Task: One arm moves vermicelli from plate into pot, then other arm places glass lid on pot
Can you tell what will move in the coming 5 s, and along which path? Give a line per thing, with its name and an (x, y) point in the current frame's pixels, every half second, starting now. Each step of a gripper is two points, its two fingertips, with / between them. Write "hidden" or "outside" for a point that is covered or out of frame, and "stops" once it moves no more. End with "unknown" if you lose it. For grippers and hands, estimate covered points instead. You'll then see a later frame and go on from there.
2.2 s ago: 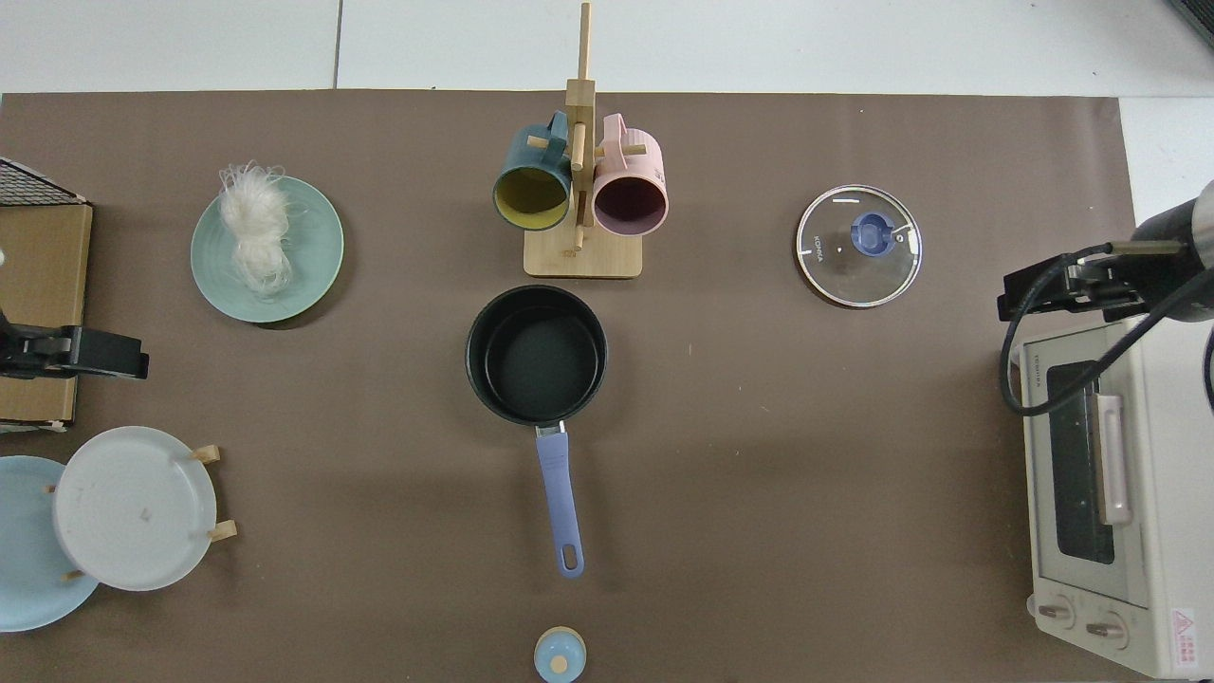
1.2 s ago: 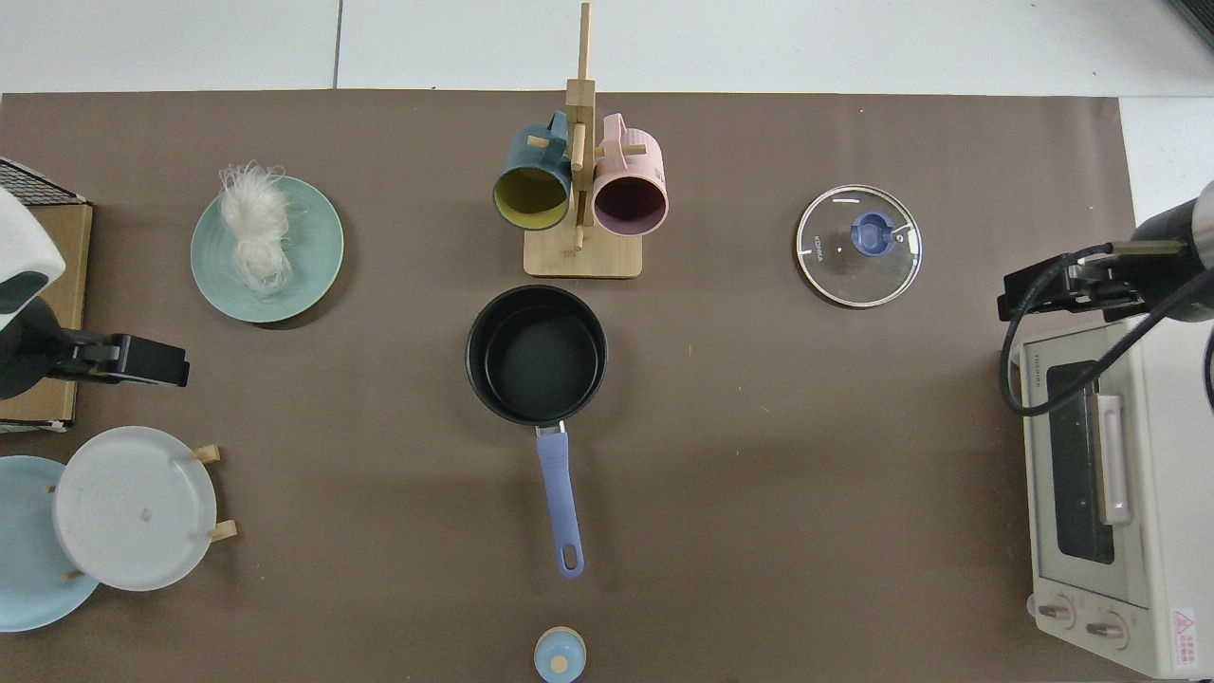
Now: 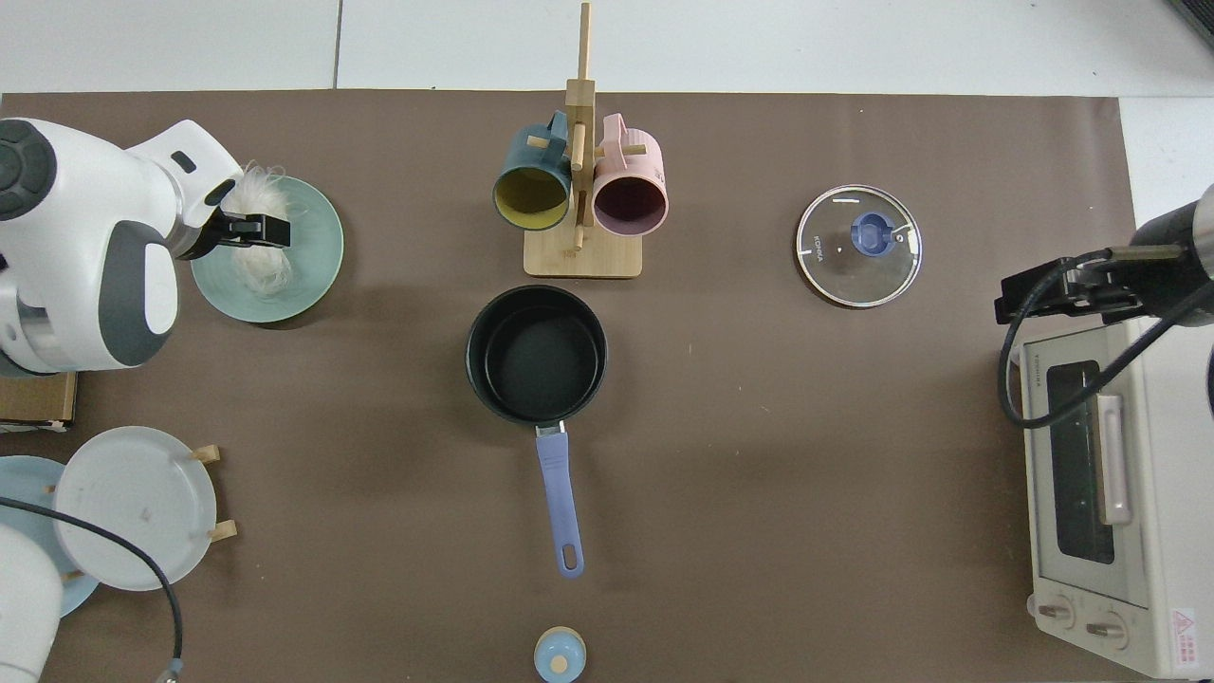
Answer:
white vermicelli bundle: (256, 230) (256, 230) (258, 231) (255, 233) (228, 236) (318, 337) (445, 381) (499, 376) (541, 375) (548, 367) (546, 359)
glass lid with blue knob: (857, 245) (857, 245) (857, 245) (857, 245) (857, 245) (857, 245) (861, 243) (876, 237) (902, 233) (944, 286) (835, 317)
robot's left gripper: (278, 239)/(202, 237) (263, 216)/(193, 224) (292, 215)/(225, 224) (285, 218)/(252, 223) (254, 223)/(220, 228) (349, 316)/(309, 326) (481, 369)/(446, 379) (515, 344)/(483, 354) (554, 345)/(527, 354) (565, 330)/(508, 349) (389, 293)/(303, 315)
robot's right gripper: (1107, 313)/(1008, 312) (1107, 310)/(1008, 310) (1037, 234)/(950, 233) (958, 205)/(886, 206) (924, 226)/(859, 227) (913, 240)/(853, 241) (900, 242)/(859, 243) (907, 230)/(865, 232) (951, 228)/(902, 230) (1001, 281)/(945, 284) (881, 313)/(823, 318)

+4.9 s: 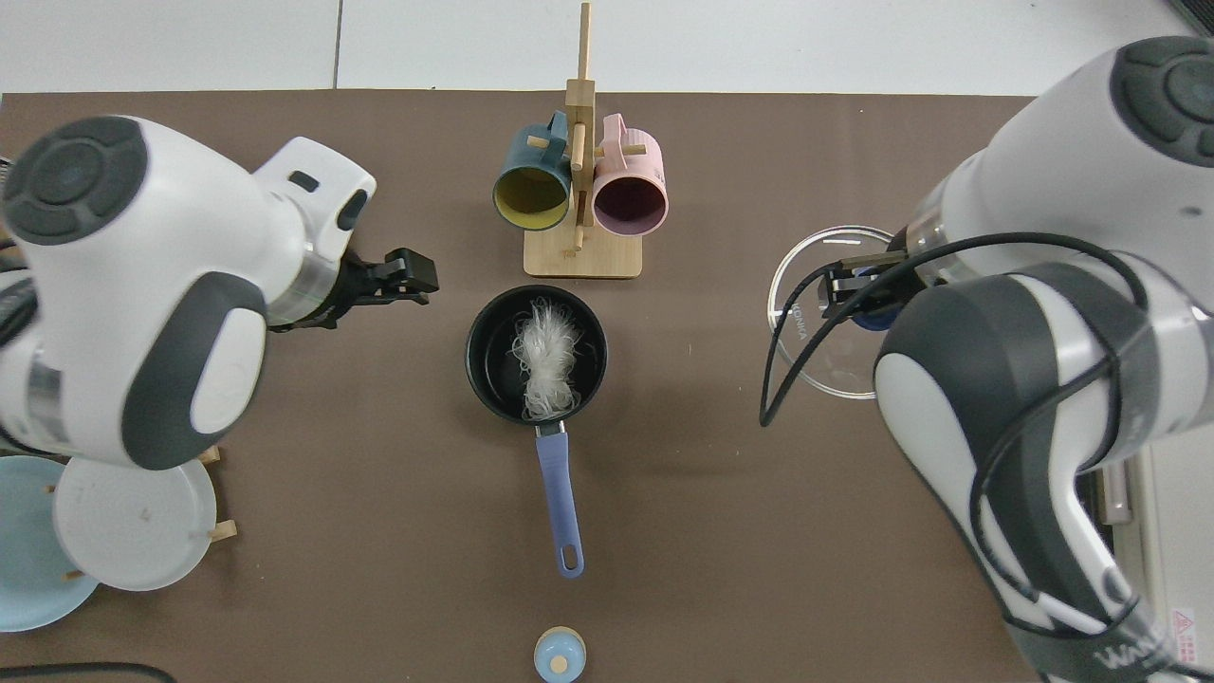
glass lid with blue knob: (854, 311) (683, 360) hidden hidden hidden hidden hidden hidden hidden hidden hidden
robot's left gripper: (420, 295)/(336, 318) (177, 306)/(80, 316) (132, 312)/(33, 320) (154, 309)/(56, 320) stops
robot's right gripper: (902, 307)/(844, 312) (737, 363)/(678, 365) (597, 368)/(546, 367) (572, 349)/(523, 349) (569, 344)/(520, 345) (559, 341)/(510, 343) (565, 342)/(517, 344) (561, 346)/(514, 349) (560, 348)/(512, 351) (569, 349)/(496, 353) (620, 321)/(534, 320)

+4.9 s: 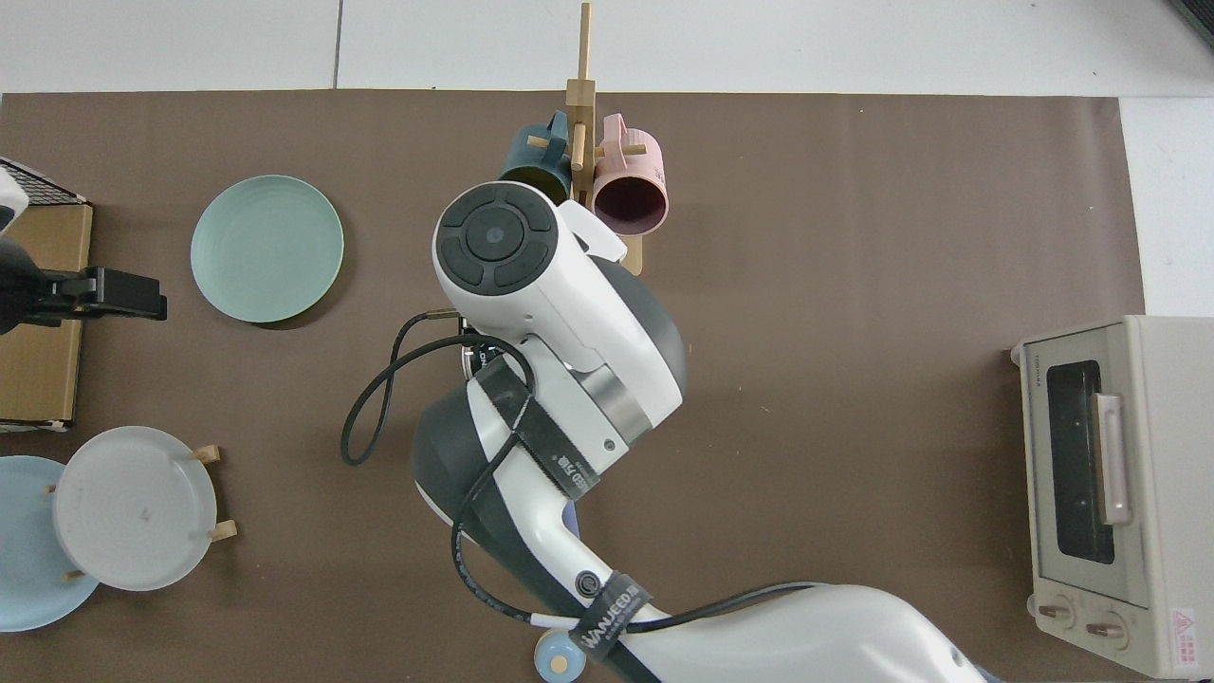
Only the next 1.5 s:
robot's right gripper: (592, 333)/(511, 335) (840, 294)/(743, 286) (1063, 336)/(965, 331) (1093, 342)/(998, 336)

